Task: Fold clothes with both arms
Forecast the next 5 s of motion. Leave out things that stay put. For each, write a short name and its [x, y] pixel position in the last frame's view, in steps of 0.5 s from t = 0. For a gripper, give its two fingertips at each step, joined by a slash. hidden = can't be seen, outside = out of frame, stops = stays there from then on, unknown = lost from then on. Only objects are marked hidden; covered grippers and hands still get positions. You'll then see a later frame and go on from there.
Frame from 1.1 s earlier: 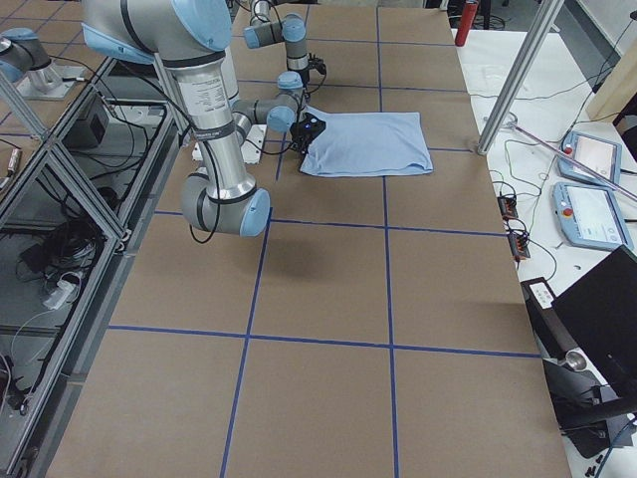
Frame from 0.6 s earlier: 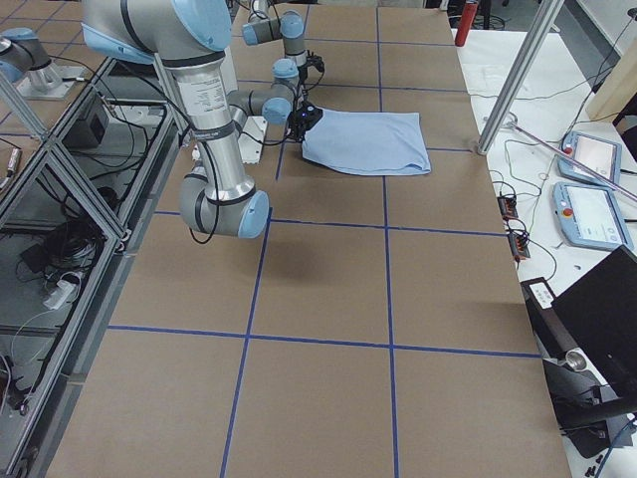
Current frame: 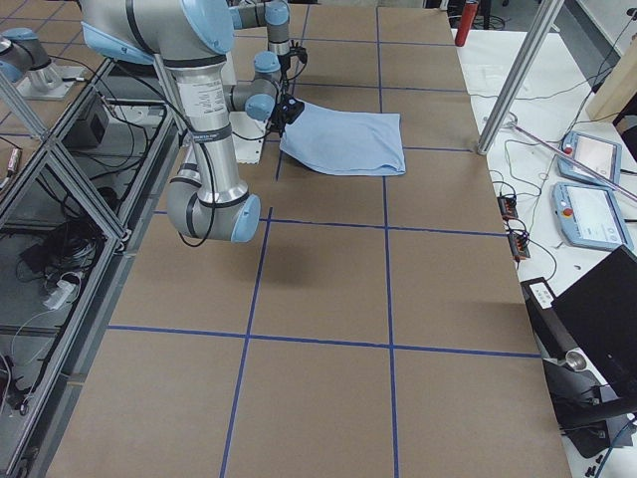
light blue cloth: [344, 140] [344, 141] [347, 141] [354, 141] [361, 141] stops
robot's left gripper: [278, 97]/[278, 97] [284, 95]/[284, 96] [323, 93]/[324, 94] [373, 101]/[373, 102] [399, 97]/[405, 102] [399, 83]/[407, 91] [394, 76]/[400, 83] [393, 76]/[400, 83] [393, 76]/[400, 83] [393, 76]/[400, 83] [394, 70]/[399, 78]
robot's right gripper: [279, 133]/[278, 133] [292, 133]/[292, 133] [328, 134]/[328, 135] [376, 139]/[375, 140] [404, 147]/[400, 154] [405, 132]/[396, 149] [383, 134]/[378, 148] [372, 143]/[371, 156] [376, 153]/[378, 165] [391, 167]/[395, 178] [407, 166]/[413, 179]

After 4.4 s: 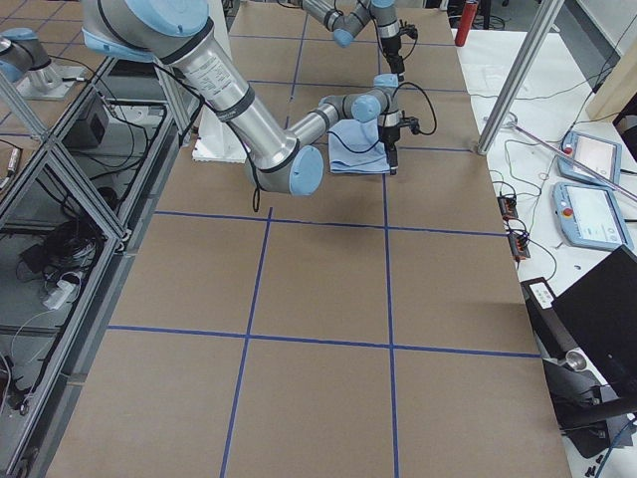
robot's left gripper: [393, 76]/[400, 83] [394, 73]/[399, 80] [396, 41]/[397, 50] outside/[383, 7] outside outside outside outside stops
robot's right gripper: [389, 164]/[392, 174] [403, 167]/[408, 179] [427, 186]/[438, 204] [423, 260]/[438, 290] [378, 302]/[391, 339] [366, 296]/[377, 332] [371, 292]/[374, 328] [369, 294]/[371, 330] [357, 304]/[358, 341] stops

